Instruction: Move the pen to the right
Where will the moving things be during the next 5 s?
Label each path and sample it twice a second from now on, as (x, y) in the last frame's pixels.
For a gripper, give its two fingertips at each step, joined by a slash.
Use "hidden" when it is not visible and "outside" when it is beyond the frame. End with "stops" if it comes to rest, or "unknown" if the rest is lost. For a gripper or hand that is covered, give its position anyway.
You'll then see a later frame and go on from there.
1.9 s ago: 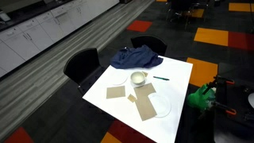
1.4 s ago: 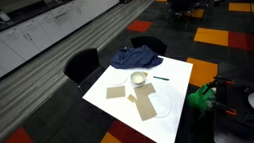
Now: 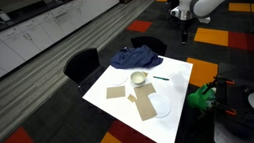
gripper: (182, 36)/(183, 44) (179, 41)/(180, 49) (178, 43)/(179, 52) (174, 52)/(175, 61) (171, 62)/(172, 70) (168, 67)/(169, 75) (164, 69)/(165, 78) (162, 72)/(162, 80) (160, 75)/(160, 81) (158, 78)/(158, 80) (155, 79)/(155, 80)

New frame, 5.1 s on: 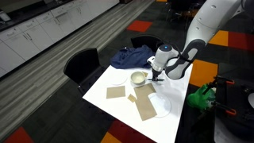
green pen: (156, 80) (152, 81) (146, 85) (142, 90) (139, 95) (135, 98) (132, 102) (129, 106) (127, 109) stops
gripper: (153, 79)/(153, 80) (149, 80)/(149, 81) (143, 83)/(143, 84) (139, 90)/(139, 91) (137, 92)/(137, 93) (133, 95)/(133, 96) (129, 100)/(128, 101) (126, 104)/(126, 106) (125, 106)/(124, 109) (124, 104)/(121, 113) (121, 103)/(117, 115)

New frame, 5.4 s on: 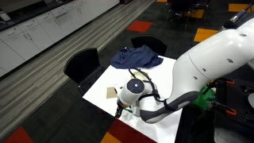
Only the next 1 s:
gripper: (120, 101)/(117, 114) (125, 96)/(121, 109) (131, 90)/(128, 103)

